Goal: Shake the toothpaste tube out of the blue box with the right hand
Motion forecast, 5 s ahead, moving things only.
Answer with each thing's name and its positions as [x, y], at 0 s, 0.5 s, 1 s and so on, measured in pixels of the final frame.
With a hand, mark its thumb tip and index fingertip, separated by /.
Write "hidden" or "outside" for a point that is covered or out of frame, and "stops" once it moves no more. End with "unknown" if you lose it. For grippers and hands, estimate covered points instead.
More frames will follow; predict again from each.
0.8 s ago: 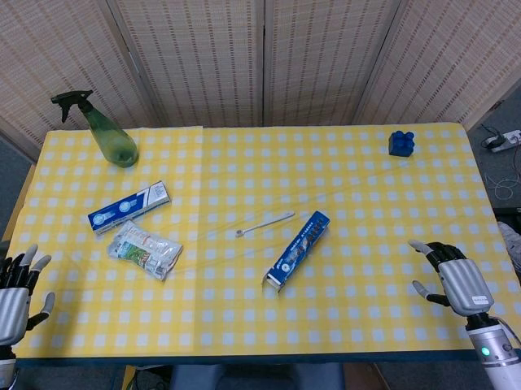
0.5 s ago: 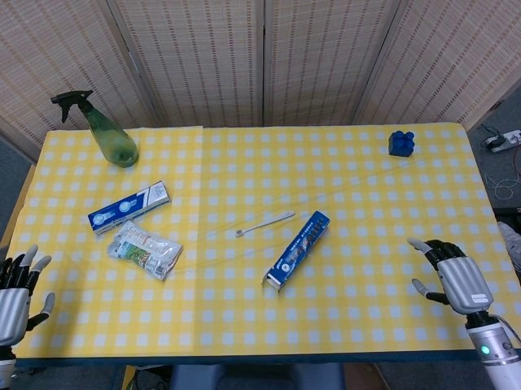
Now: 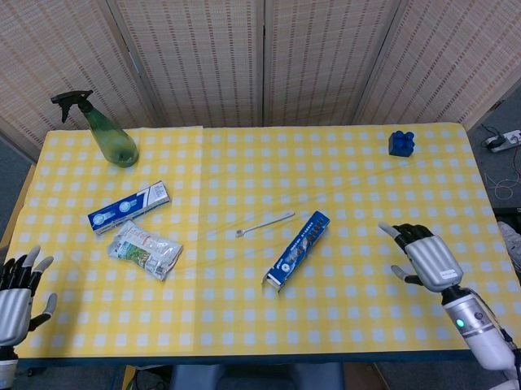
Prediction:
long blue cookie box: [297, 250] [297, 250] [297, 250] [297, 249] [293, 242] [297, 228] [319, 211] [327, 190] [305, 204] [283, 244] [288, 274]
small blue snack packet: hidden hidden hidden hidden hidden hidden hidden [293, 223] [281, 218] stops
left robot hand: [54, 295]/[52, 258] [47, 298]/[45, 262] [46, 299]/[44, 262] [44, 301]/[42, 264] [44, 302]/[41, 265] stops
right robot hand: [392, 266]/[379, 224] [351, 243]/[330, 208] [333, 236]/[310, 204] [326, 233]/[309, 207] [321, 224]/[308, 201] [325, 209]/[312, 186] [345, 191]/[331, 168] [361, 172]/[348, 147] [341, 187]/[328, 161] [316, 227]/[303, 202] [319, 256]/[304, 230]

